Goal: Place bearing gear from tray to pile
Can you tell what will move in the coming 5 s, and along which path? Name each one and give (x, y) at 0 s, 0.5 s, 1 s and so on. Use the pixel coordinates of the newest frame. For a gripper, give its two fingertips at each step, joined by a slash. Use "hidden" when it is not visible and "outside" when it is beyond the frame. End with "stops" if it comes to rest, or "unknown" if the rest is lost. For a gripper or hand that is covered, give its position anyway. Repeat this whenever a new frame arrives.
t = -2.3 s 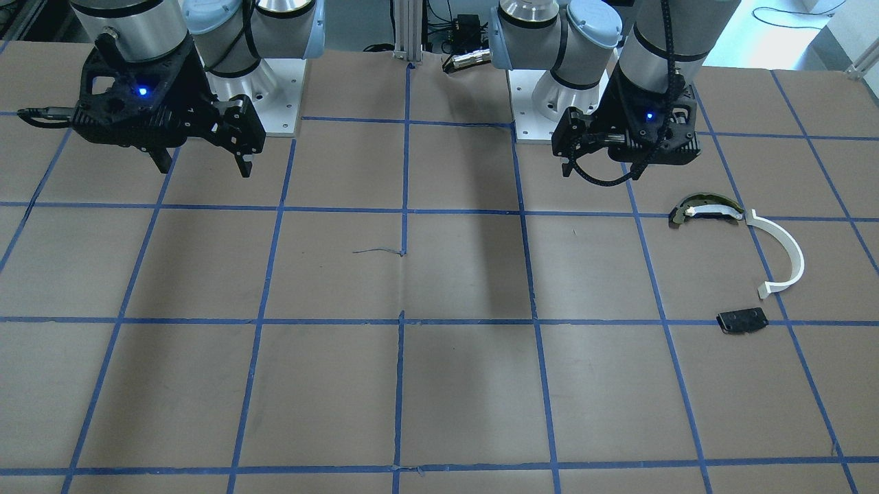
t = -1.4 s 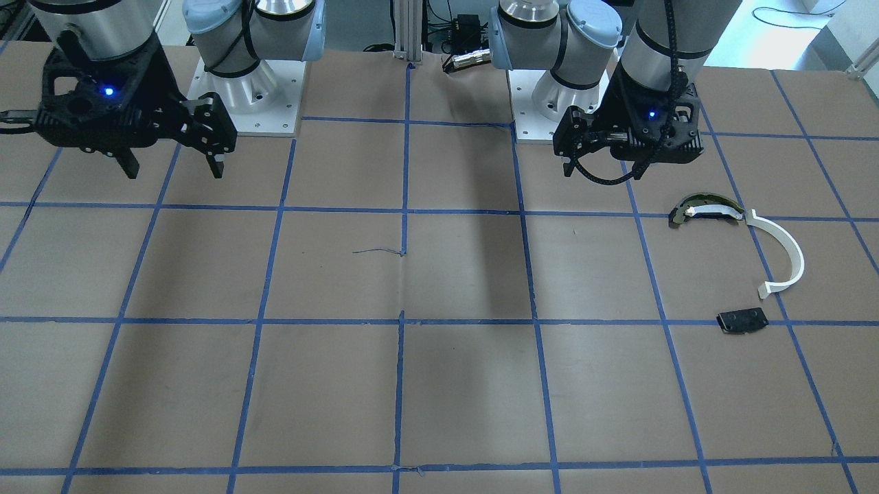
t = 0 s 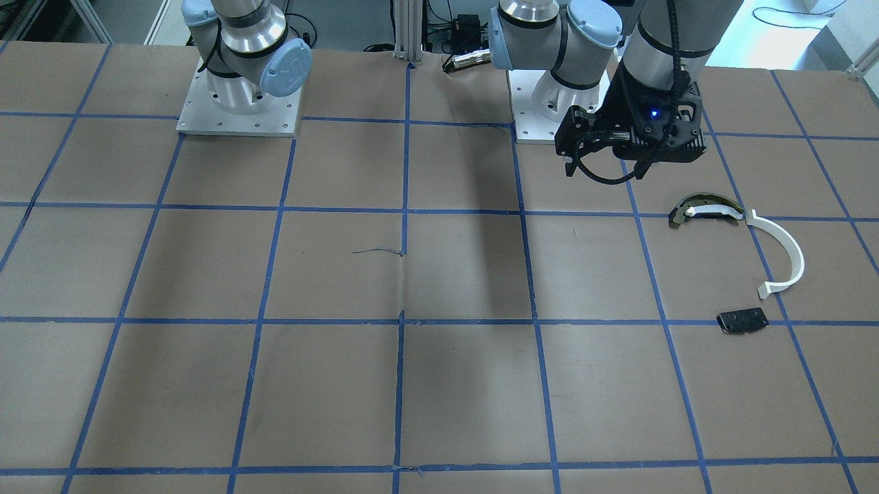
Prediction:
robot's right gripper: outside outside outside outside outside outside outside outside (17, 248)/outside (202, 265)/(182, 274) (370, 285)/(353, 290)

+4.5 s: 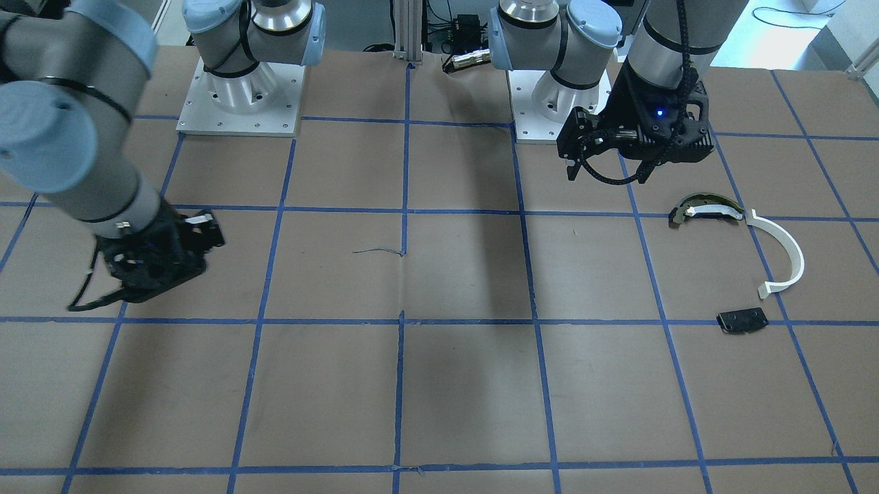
robot's left gripper: (634, 181)/(571, 178) (633, 182)/(570, 179) (636, 184)/(573, 182) (638, 194)/(576, 192) (608, 222)/(549, 220) (520, 256)/(464, 248) (473, 283)/(423, 272) (465, 300)/(418, 289) (460, 297)/(419, 287) (455, 297)/(424, 289) (447, 295)/(431, 291)
robot's right gripper: (192, 264)/(172, 273) (364, 284)/(347, 289) (420, 298)/(403, 302) (388, 296)/(337, 308) (187, 283)/(121, 307) outside outside outside outside outside outside

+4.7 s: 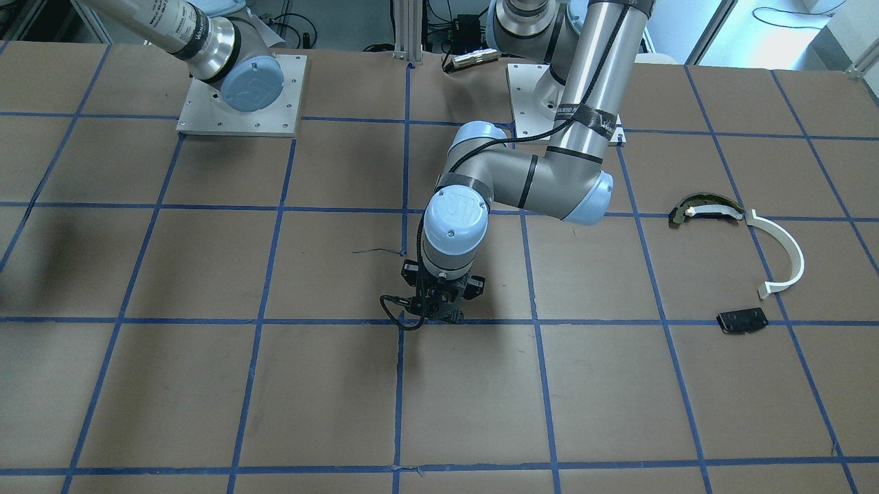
robot's left gripper: (453, 297)/(426, 290) (446, 295)/(434, 292) (499, 307)/(486, 305) (661, 308)/(648, 306) (757, 267)/(746, 266) (739, 258)/(729, 257) (738, 264)/(728, 263) (762, 267)/(727, 265) (753, 287)/(705, 280) (630, 305)/(576, 298) (527, 303)/(475, 293)
robot's right gripper: outside outside outside outside (47, 252)/(31, 260) (200, 262)/(185, 268) (343, 276)/(330, 279) (409, 285)/(396, 287) (415, 283)/(390, 287) (390, 261)/(330, 269) (280, 211)/(205, 217)

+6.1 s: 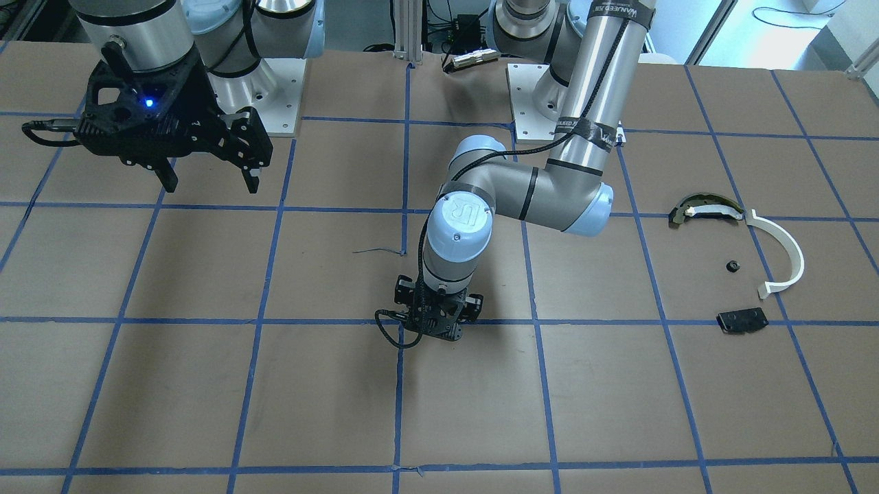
robot's left gripper: (452, 321)/(412, 310) (450, 313)/(415, 304) (449, 310)/(418, 302) (445, 312)/(419, 305) (439, 309)/(427, 306) (514, 310)/(500, 309) (669, 303)/(655, 303) (728, 271)/(716, 271) (743, 259)/(733, 259) (733, 263)/(723, 262) (727, 263)/(717, 263)

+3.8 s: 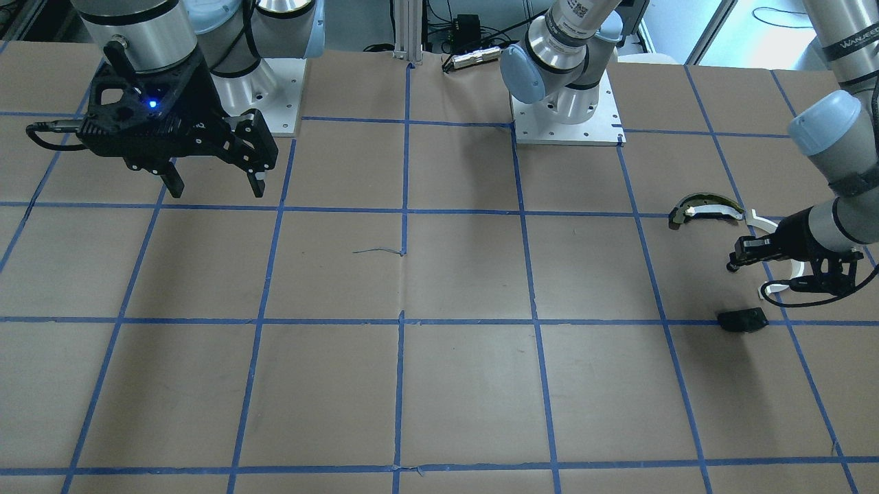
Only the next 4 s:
robot's left gripper: (741, 261)/(730, 260) (739, 262)/(729, 261) (729, 263)/(719, 263) (727, 263)/(717, 263) (752, 264)/(714, 262) (779, 274)/(729, 274) (755, 232)/(692, 233) (664, 200)/(597, 198) (645, 181)/(580, 177)

